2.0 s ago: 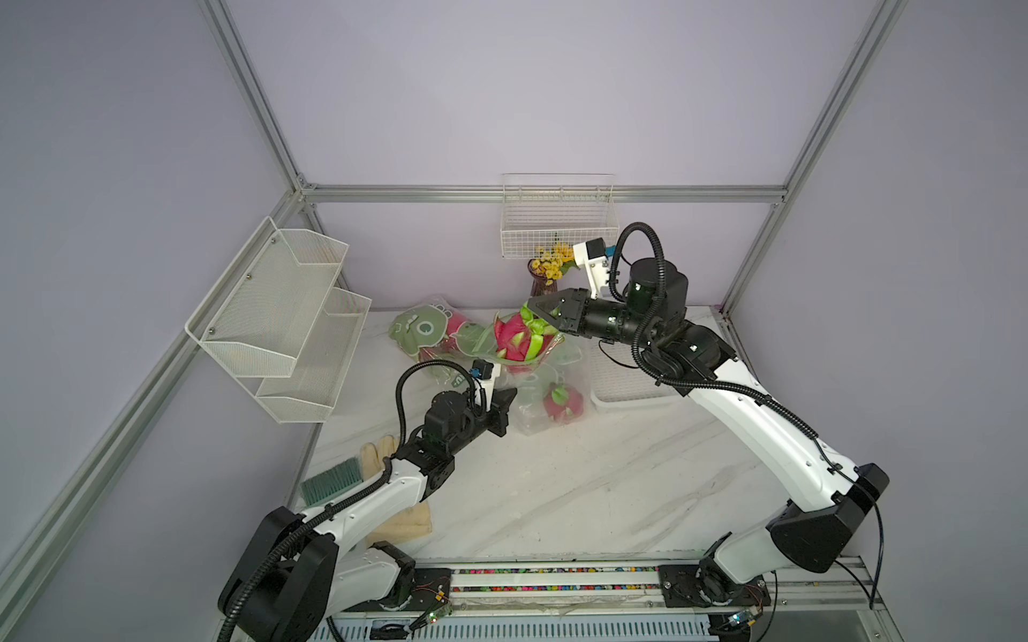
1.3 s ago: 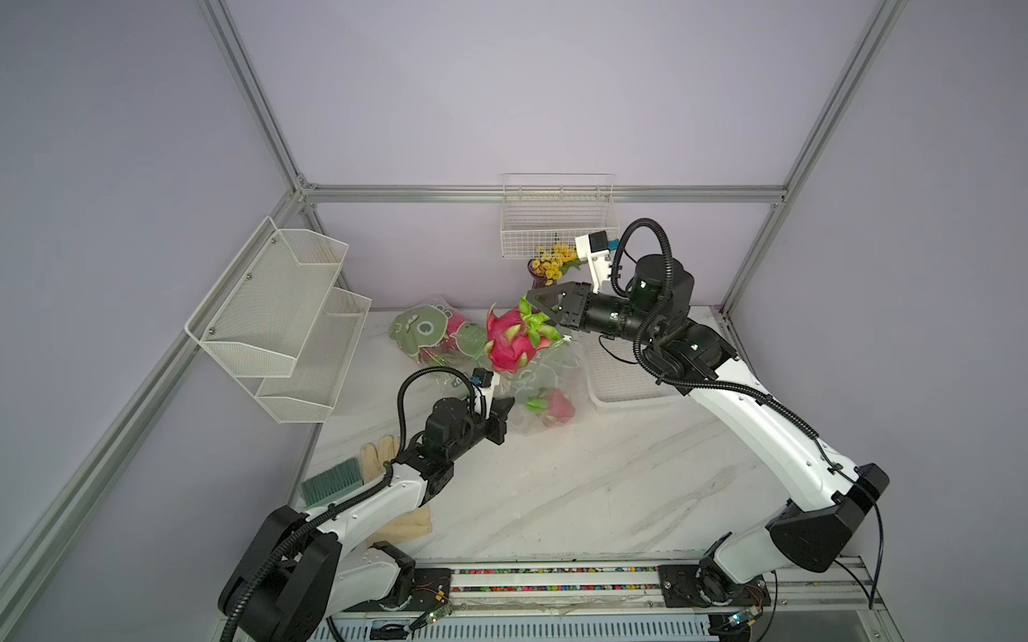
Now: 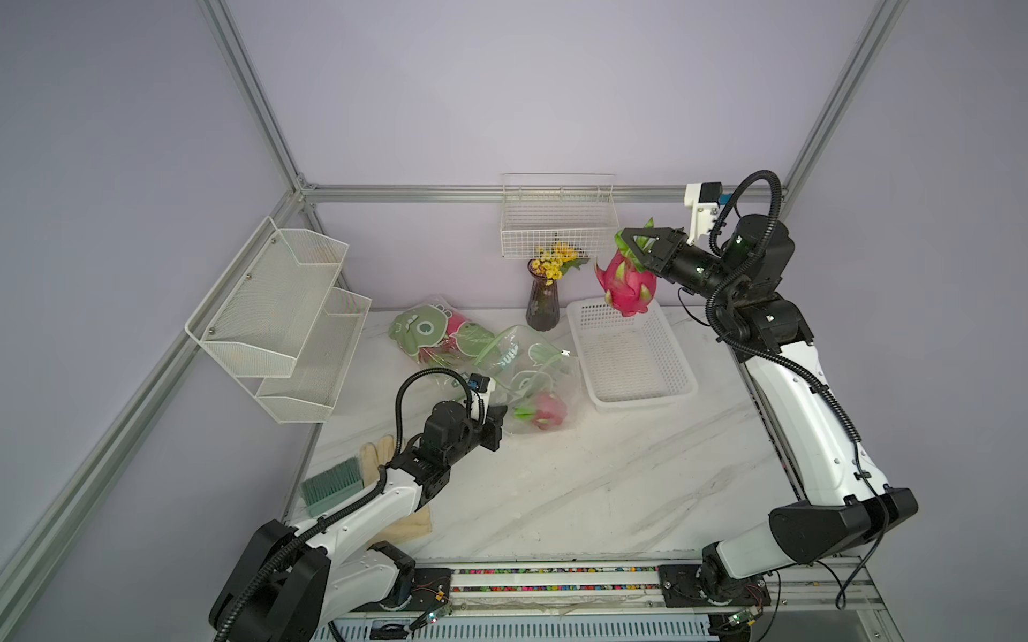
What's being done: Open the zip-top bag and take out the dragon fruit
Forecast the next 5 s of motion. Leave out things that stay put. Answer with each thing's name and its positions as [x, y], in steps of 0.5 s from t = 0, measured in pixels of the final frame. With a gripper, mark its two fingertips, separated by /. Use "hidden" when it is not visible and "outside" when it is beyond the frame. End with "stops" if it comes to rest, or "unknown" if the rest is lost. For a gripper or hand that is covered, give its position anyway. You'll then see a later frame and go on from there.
pink dragon fruit with green leaves: [628, 278] [623, 313] [613, 326] [620, 327] [627, 325] [629, 324] hidden hidden [630, 324] stops
clear zip-top bag with green print: [530, 377] [529, 376] [528, 376] [529, 375] [531, 375] [535, 377] [537, 378] [537, 379] [535, 379] [538, 390] [541, 400]
robot's left gripper: [505, 408]/[506, 408] [502, 406]/[503, 407] [502, 406]/[503, 407] [502, 407]/[503, 407] [504, 403]/[505, 404] [507, 399]/[508, 399] [511, 399]/[512, 399] [516, 403]/[517, 404] [512, 403]/[521, 406] [485, 382]/[516, 394] [508, 359]/[540, 376]
robot's right gripper: [623, 232]/[624, 233] [628, 279]/[629, 280] [626, 303]/[627, 304] [638, 297]/[639, 298] [645, 294]/[646, 295] [646, 285]/[657, 292] [590, 289]/[598, 291] [518, 345]/[526, 345] [533, 372]/[541, 371] [547, 393]/[554, 393] [556, 403]/[562, 403]

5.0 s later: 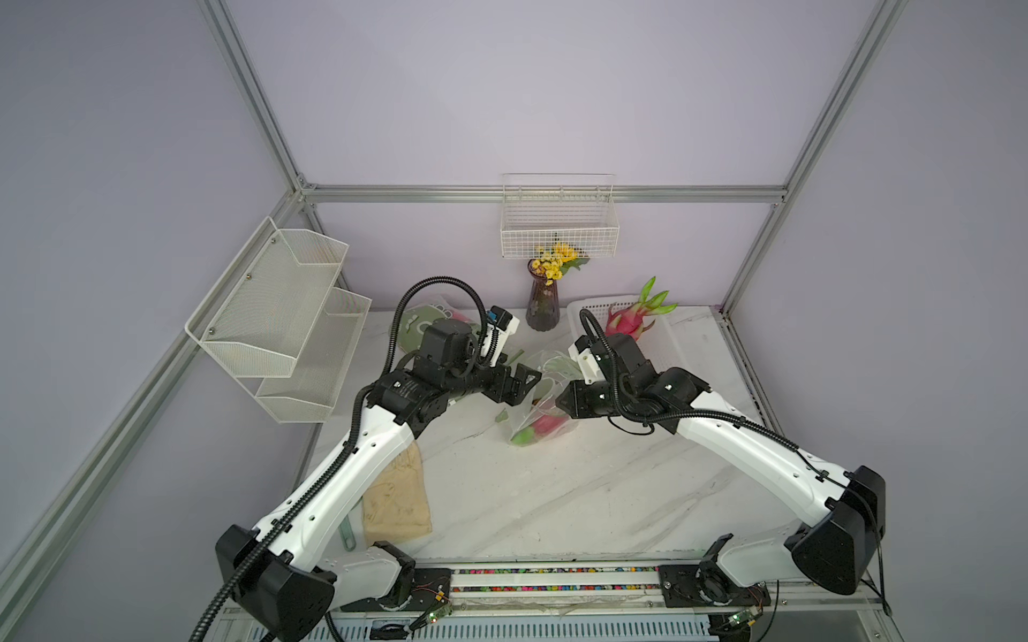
pink dragon fruit with green leaves: [546, 422] [546, 419] [543, 424] [543, 425] [540, 428] [541, 433] stops
clear zip-top bag with green print: [541, 400] [541, 404] [535, 414] [533, 420] [529, 422] [528, 431] [530, 438] [532, 445] [533, 451] stops
robot's left gripper: [508, 359]/[540, 376] [527, 373]/[541, 381] [541, 378]/[542, 378] [539, 388]/[540, 388] [540, 391]/[540, 391] [543, 401]/[544, 401] [500, 383]/[526, 386] [488, 433]/[508, 429] [501, 448]/[518, 444] [508, 459]/[521, 453] [513, 460]/[523, 454]
robot's right gripper: [556, 403]/[562, 403] [562, 408]/[568, 408] [557, 410]/[562, 411] [547, 393]/[555, 394] [540, 413]/[550, 415] [548, 437]/[557, 439] [547, 447]/[557, 450] [549, 461]/[558, 464] [541, 466]/[549, 470] [535, 471]/[544, 474] [529, 471]/[539, 474]

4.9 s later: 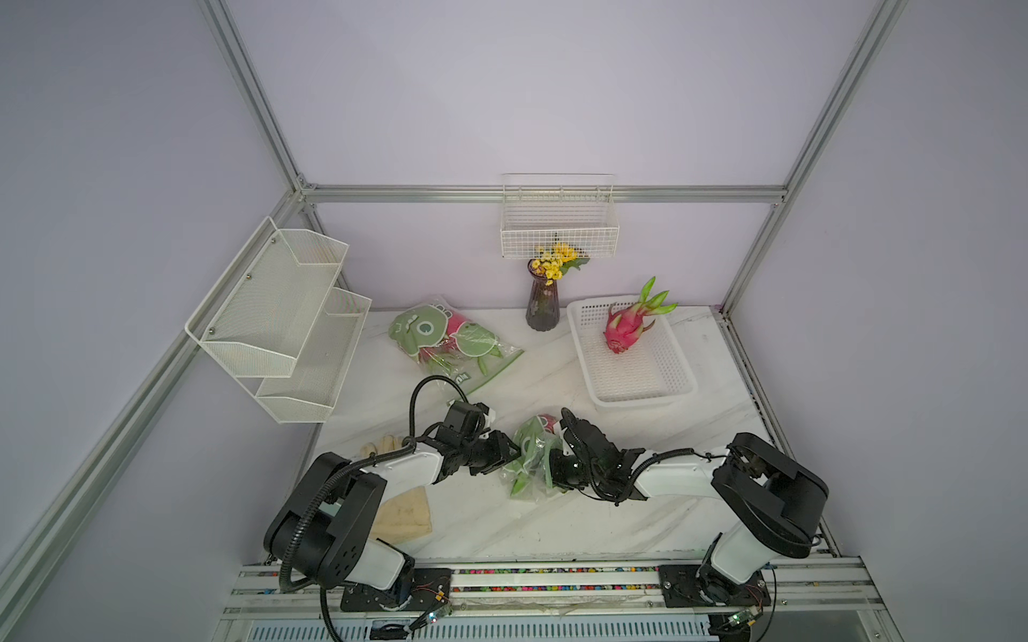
pink dragon fruit with green leaves: [540, 441] [541, 438] [544, 437] [545, 435] [545, 431] [548, 422] [549, 412] stops
clear zip-top bag with green print: [533, 454] [535, 453] [539, 451] [541, 450] [538, 444] [539, 433] [538, 423] [535, 411] [525, 407] stops
robot's left gripper: [512, 461]/[523, 454] [518, 459]/[527, 452] [523, 460]/[531, 454] [527, 460]/[535, 455] [507, 436]/[512, 433] [491, 432]/[506, 423] [503, 434]/[516, 424] [511, 421]/[513, 418] [487, 414]/[488, 412] [475, 418]/[476, 417] [475, 410]/[488, 402]
robot's right gripper: [531, 471]/[541, 474] [525, 469]/[535, 472] [530, 464]/[542, 468] [533, 464]/[538, 466] [541, 461]/[544, 462] [533, 452]/[535, 453] [541, 432]/[543, 433] [542, 425]/[544, 426] stops

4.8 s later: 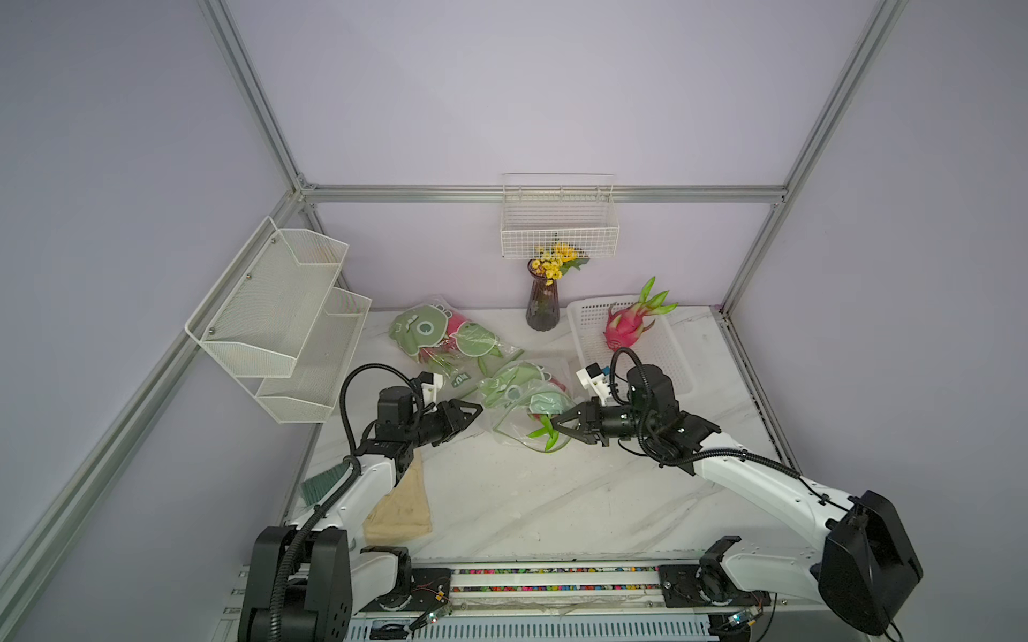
pink dragon fruit with green leaves: [546, 406] [547, 405] [548, 404] [546, 404] [542, 404] [540, 403] [537, 401] [539, 400] [569, 371] [599, 342] [624, 323]
clear zip-top bag with green print: [524, 404] [525, 402] [527, 403] [526, 406] [523, 412] [524, 411] [517, 403] [506, 394] [486, 384] [467, 416] [453, 451]
robot's left gripper: [472, 416]/[481, 409] [472, 382]/[491, 376] [482, 366]/[501, 365] [481, 341]/[505, 350] [505, 359]/[523, 364] [517, 364]/[529, 366] [514, 355]/[514, 355] [474, 362]/[474, 362] [431, 376]/[432, 375] [409, 388]/[410, 387] [418, 390]/[418, 390]
robot's right gripper: [551, 425]/[552, 426] [548, 427]/[549, 427] [558, 437]/[559, 435] [558, 434]/[559, 432] [552, 432]/[552, 431] [551, 432]/[551, 430] [551, 431]/[551, 429] [560, 432]/[560, 430] [583, 408]/[584, 406] [613, 358]/[614, 358] [621, 339]/[622, 340]

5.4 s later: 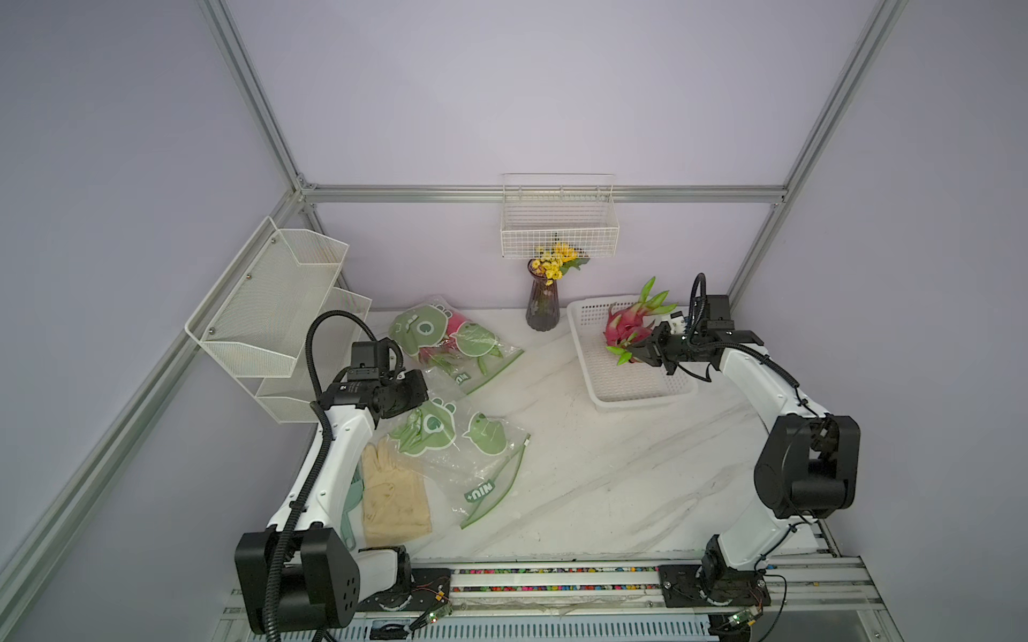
clear zip-top bag with green print: [459, 453] [478, 438] [504, 418] [530, 398] [537, 386] [540, 380] [541, 377] [541, 377] [541, 377] [541, 373] [540, 368]
robot's left gripper: [423, 392]/[424, 391] [424, 390]/[425, 390] [444, 376]/[444, 376] [505, 338]/[506, 338] [521, 313]/[542, 317] [488, 301]/[520, 302] [435, 399]/[467, 383] [437, 411]/[458, 392] [447, 401]/[461, 384] [448, 389]/[455, 380] [447, 379]/[447, 378]
robot's right gripper: [627, 348]/[628, 350] [626, 355]/[627, 357] [623, 356]/[627, 364] [633, 337]/[639, 350] [639, 339]/[645, 351] [640, 341]/[647, 353] [623, 346]/[630, 357] [567, 368]/[575, 376] [521, 399]/[530, 404] [512, 395]/[521, 400] [507, 384]/[516, 389]

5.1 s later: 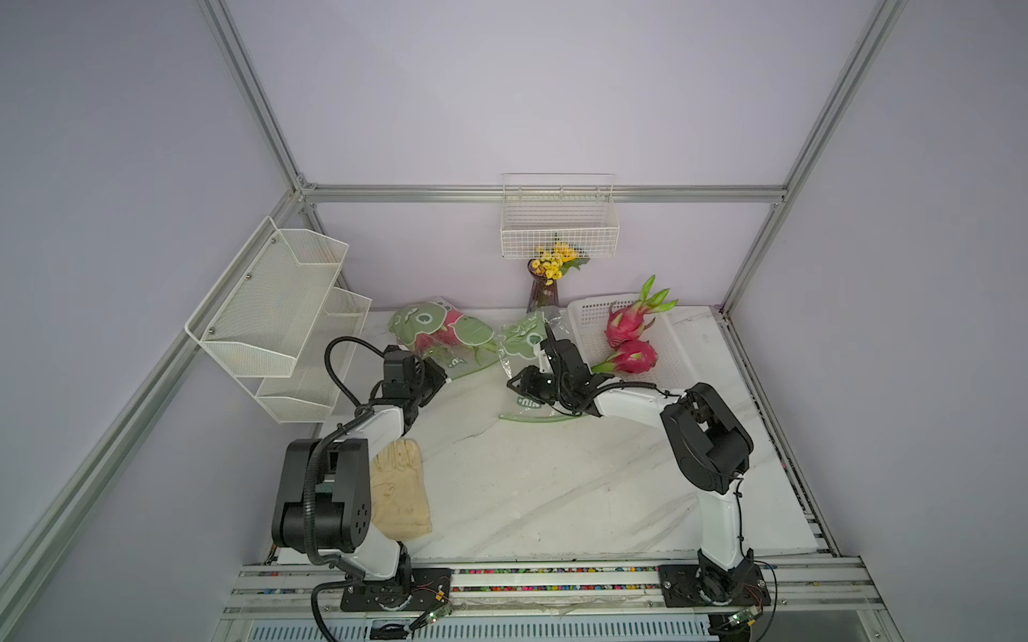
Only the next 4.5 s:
clear zip-top bag with green print: [447, 337] [443, 353] [439, 369] [475, 364] [496, 384] [528, 403] [547, 408] stops
pink dragon fruit with green leaves: [424, 334] [413, 366] [409, 389] [448, 386] [464, 399] [496, 411] [514, 415] [504, 416] [506, 418] [514, 421]
pink dragon fruit with green leaves: [458, 332] [456, 357] [456, 369] [495, 364] [514, 393] [547, 417] [564, 423] [553, 427] [555, 429] [565, 430]
robot's left gripper: [442, 370]/[443, 370] [425, 332]/[425, 331] [417, 321]/[417, 320] [432, 325]/[432, 325] [486, 332]/[487, 331] [524, 357]/[525, 357] [533, 364]/[533, 363] [534, 367]/[534, 366] [531, 366]/[535, 360] [505, 340]/[525, 334]
robot's right gripper: [507, 384]/[516, 389] [506, 379]/[514, 383] [504, 361]/[513, 365] [524, 314]/[536, 310] [569, 321]/[584, 301] [557, 369]/[567, 343] [545, 389]/[553, 362] [534, 398]/[541, 377] [544, 376]/[545, 374] [545, 372]/[546, 370]

